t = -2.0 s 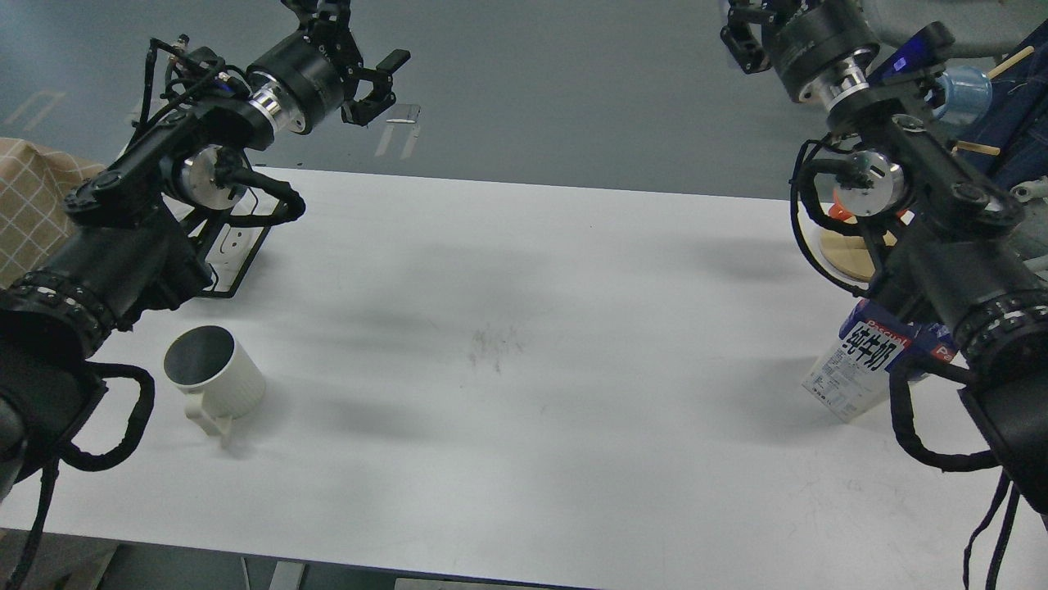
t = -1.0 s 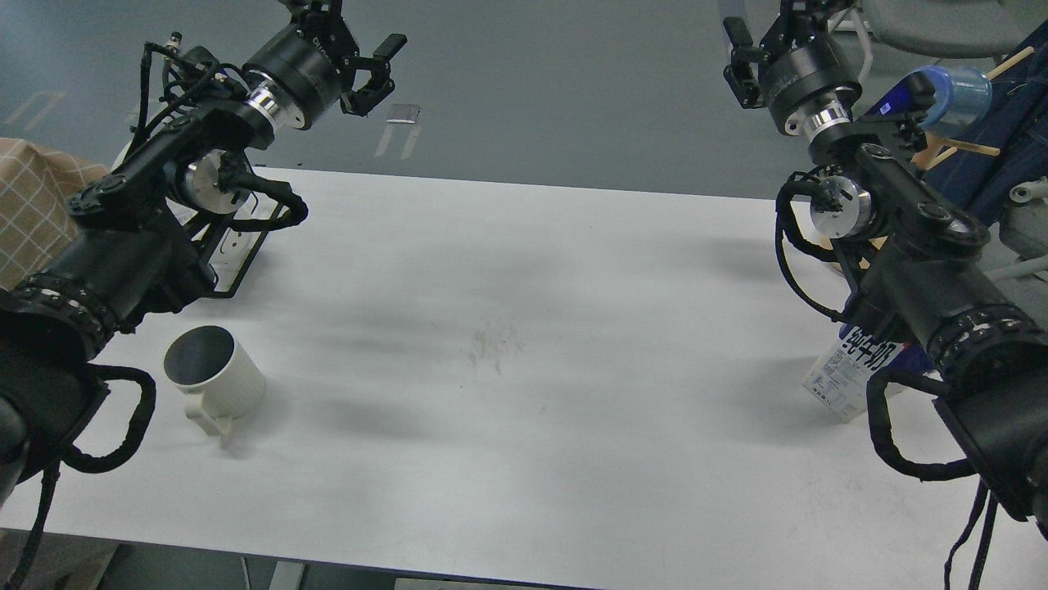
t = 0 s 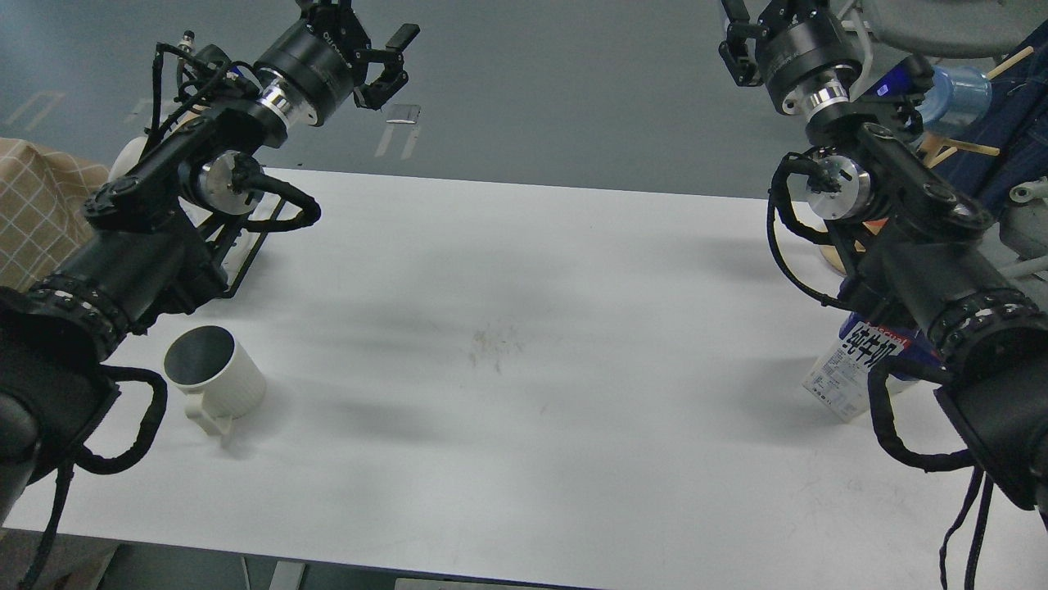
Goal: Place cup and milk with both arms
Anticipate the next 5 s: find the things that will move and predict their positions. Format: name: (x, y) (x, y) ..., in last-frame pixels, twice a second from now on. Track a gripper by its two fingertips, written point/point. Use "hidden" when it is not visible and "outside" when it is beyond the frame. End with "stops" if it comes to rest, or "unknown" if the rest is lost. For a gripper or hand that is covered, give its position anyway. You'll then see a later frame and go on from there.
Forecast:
white mug with dark interior: (215, 377) (215, 377) (215, 377) (215, 377) (215, 377) (215, 377) (216, 377) (219, 376) (295, 346) (427, 298) (514, 289)
robot's left gripper: outside/(410, 25) outside/(412, 20) outside/(411, 11) (358, 109)/(318, 128) (248, 305)/(196, 283) (225, 337)/(170, 326) (200, 346)/(185, 344) (187, 358)/(187, 358) (256, 306)/(256, 306) (444, 231)/(444, 231) (507, 265)/(507, 265)
robot's right gripper: outside outside outside outside/(682, 0) outside/(670, 11) outside/(671, 18) outside/(673, 21) outside/(672, 22) outside/(674, 17) outside outside

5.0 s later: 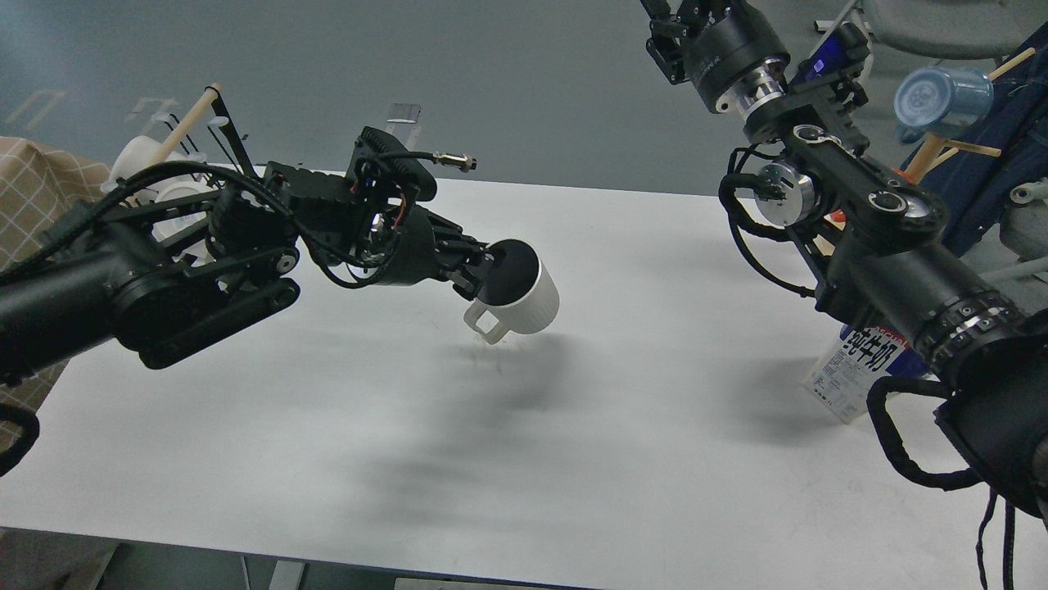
white mug with dark interior: (514, 290) (537, 328) (521, 342) stops
blue and white milk carton: (881, 349) (881, 349) (881, 349) (881, 349) (881, 349) (881, 349) (881, 349) (881, 349) (875, 349) (857, 302) (747, 265)
robot's left gripper: (508, 266)/(508, 266) (529, 299)/(529, 299) (528, 325)/(508, 296) (541, 288)/(503, 244) outside/(485, 10) outside/(470, 23) outside/(482, 31) outside/(484, 33) outside/(480, 35) stops
robot's right gripper: outside outside outside outside outside (1037, 84)/outside (1025, 351)/outside (923, 368)/(980, 335) (899, 356)/(899, 356) (883, 294)/(883, 294) (751, 265)/(751, 265)

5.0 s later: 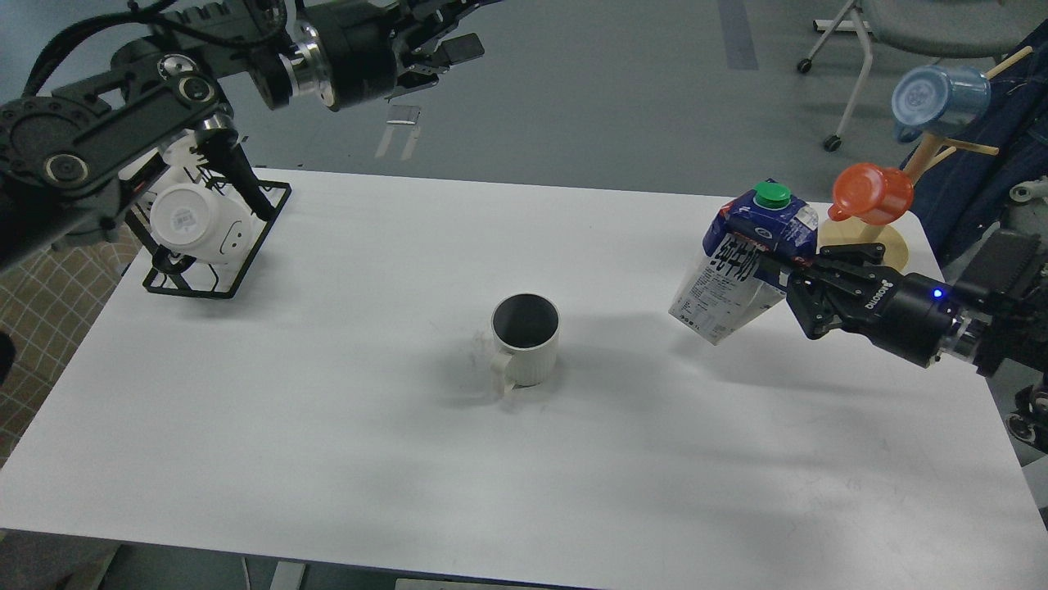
blue and white milk carton: (745, 264) (626, 272) (609, 287) stops
robot's left gripper: outside/(480, 41) outside/(470, 49) outside/(471, 50) outside/(472, 51) outside/(472, 52) outside/(470, 44) outside outside outside outside/(442, 15) outside/(451, 53)
robot's right gripper: (748, 265)/(748, 265) (649, 272)/(649, 272) (625, 294)/(640, 274) (625, 306)/(648, 276) (657, 315)/(681, 283) (762, 300)/(790, 268) outside outside outside outside outside

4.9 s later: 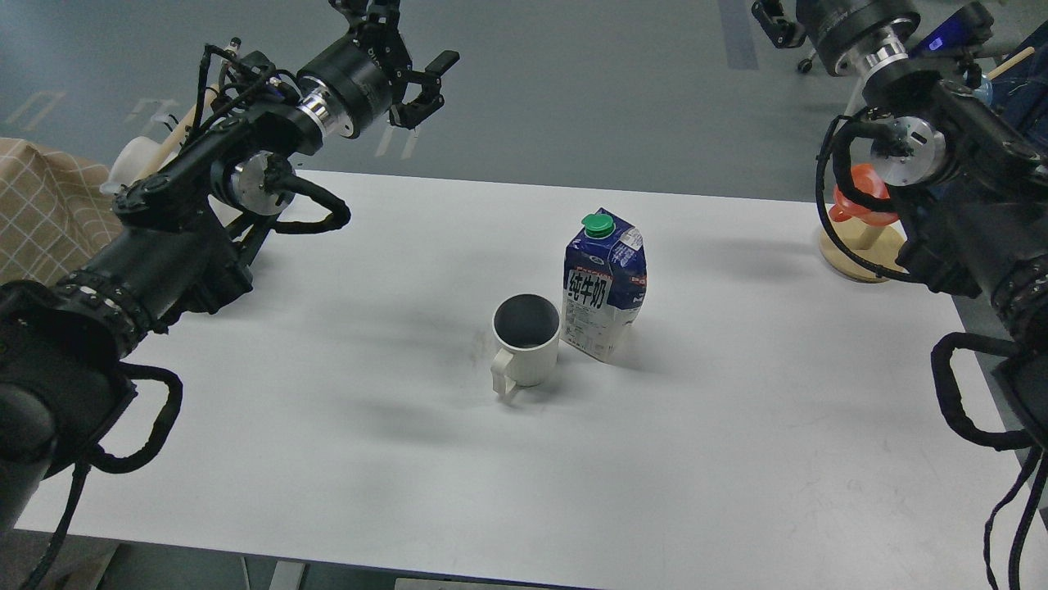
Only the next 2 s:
robot's right gripper: outside outside/(782, 9) outside outside outside

